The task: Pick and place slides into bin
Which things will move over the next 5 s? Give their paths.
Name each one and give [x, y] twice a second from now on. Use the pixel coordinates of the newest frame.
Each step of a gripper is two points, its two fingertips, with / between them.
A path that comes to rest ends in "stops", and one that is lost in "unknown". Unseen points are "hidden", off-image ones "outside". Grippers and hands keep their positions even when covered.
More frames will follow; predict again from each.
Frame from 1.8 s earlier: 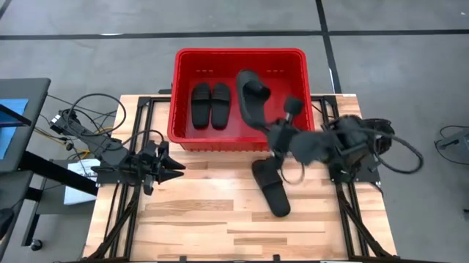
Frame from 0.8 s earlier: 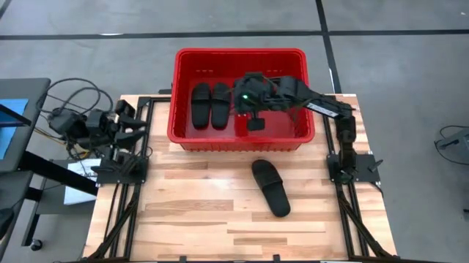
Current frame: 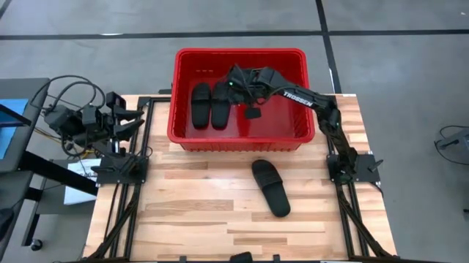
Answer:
black slide sandal: [241, 94] [242, 96] [243, 99] [245, 101] [246, 103] stops
robot's left gripper: [145, 113]/[145, 120] [145, 113]/[145, 120] [145, 113]/[145, 120] [146, 114]/[146, 121] [147, 115]/[147, 122] [147, 115]/[147, 122] [147, 116]/[147, 123] [147, 116]/[148, 123] [150, 119]/[150, 126] stops
robot's right gripper: [245, 96]/[245, 96] [246, 93]/[246, 93] [247, 107]/[247, 107] [247, 116]/[247, 116] [246, 118]/[245, 115] [249, 117]/[248, 110] [254, 96]/[254, 88] [269, 105]/[271, 96] [275, 169]/[275, 159] [280, 201]/[278, 189] [295, 195]/[294, 185]

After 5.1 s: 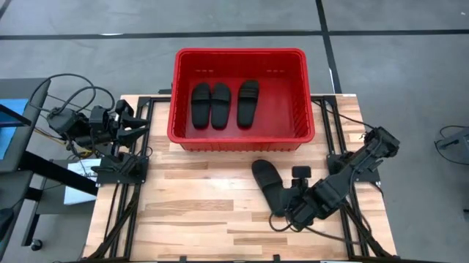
black slide sandal: [270, 188] [270, 188] [270, 188] [271, 187] [272, 186] [273, 188] [258, 201] [224, 206] [208, 178] [225, 134] [240, 118]
robot's left gripper: [150, 122]/[149, 129] [150, 122]/[149, 129] [150, 122]/[149, 129] [150, 123]/[149, 129] [150, 125]/[149, 131] [151, 128]/[149, 134] [151, 129]/[149, 135] [152, 129]/[149, 134] [152, 134]/[149, 139] [154, 136]/[151, 141] [157, 140]/[155, 146]
robot's right gripper: [292, 198]/[292, 188] [285, 210]/[284, 201] [285, 217]/[283, 208] [282, 215]/[280, 208] [281, 213]/[280, 210] [279, 216]/[279, 214] [257, 233]/[257, 233] [232, 246]/[232, 246] [221, 213]/[221, 213] [227, 157]/[227, 157] [242, 122]/[242, 122]

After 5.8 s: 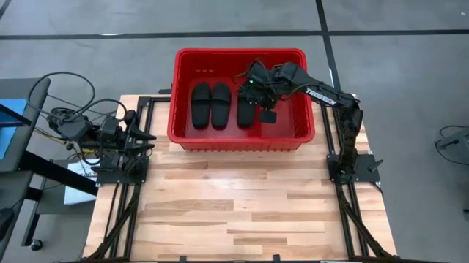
black slide sandal: [265, 94] [267, 95] [268, 98] [269, 99] stops
robot's left gripper: [157, 139]/[156, 146] [157, 139]/[156, 146] [157, 139]/[156, 146] [157, 139]/[156, 146] [157, 139]/[156, 146] [157, 139]/[156, 146] [157, 139]/[156, 146] [157, 139]/[156, 146] [157, 139]/[156, 146] [157, 132]/[157, 139] [148, 106]/[150, 112]
robot's right gripper: [263, 103]/[263, 103] [269, 108]/[269, 108] [271, 114]/[271, 114] [270, 114]/[270, 114] [270, 115]/[270, 114] [270, 116]/[270, 113] [271, 116]/[271, 111] [270, 118]/[272, 109] [269, 117]/[270, 109] [270, 115]/[271, 107] [259, 88]/[262, 80]

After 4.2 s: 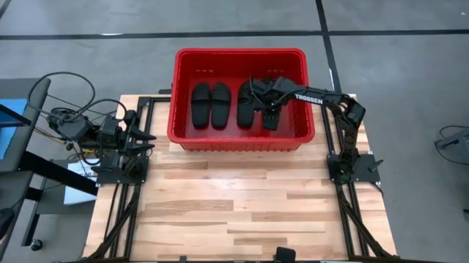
robot's left gripper: [157, 139]/[156, 146] [155, 119]/[156, 125] [142, 98]/[145, 104] [125, 75]/[128, 81] [139, 65]/[144, 71] [177, 61]/[180, 66] [191, 70]/[194, 74] [187, 69]/[191, 73] [195, 84]/[199, 87] [195, 93]/[198, 96] [196, 96]/[199, 99]
robot's right gripper: [270, 118]/[272, 111] [267, 104]/[269, 96] [254, 79]/[257, 70] [251, 61]/[256, 51] [259, 49]/[265, 40] [257, 77]/[262, 67] [272, 83]/[277, 75] [264, 83]/[269, 76] [266, 97]/[270, 90] [266, 99]/[270, 93] [267, 100]/[271, 94]

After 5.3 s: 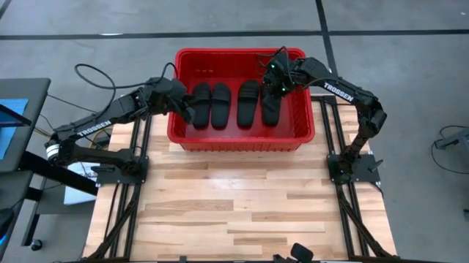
robot's left gripper: [196, 96]/[199, 100] [196, 95]/[199, 99] [188, 85]/[191, 89] [181, 87]/[182, 92] [177, 100]/[178, 106] [183, 119]/[182, 126] [172, 128]/[172, 134] [166, 131]/[165, 137] [163, 139]/[162, 145] [170, 154]/[167, 159] [179, 163]/[176, 168]
robot's right gripper: [267, 100]/[271, 94] [267, 100]/[271, 93] [263, 93]/[268, 86] [258, 85]/[262, 76] [251, 104]/[252, 95] [269, 114]/[270, 104] [268, 127]/[269, 117] [279, 134]/[280, 125] [286, 153]/[286, 143] [286, 160]/[285, 151] [288, 163]/[287, 154]

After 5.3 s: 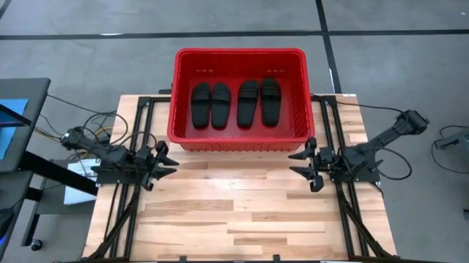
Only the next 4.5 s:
robot's left gripper: [178, 164]/[177, 170] [177, 165]/[175, 171] [178, 166]/[176, 171] [181, 170]/[179, 175] [181, 170]/[179, 175] [180, 166]/[178, 172] [182, 156]/[181, 161] stops
robot's right gripper: [289, 167]/[288, 157] [289, 170]/[287, 161] [283, 161]/[283, 152] [283, 162]/[283, 154] [283, 162]/[283, 154] [286, 161]/[286, 153] [295, 156]/[294, 148] [301, 152]/[299, 144] stops

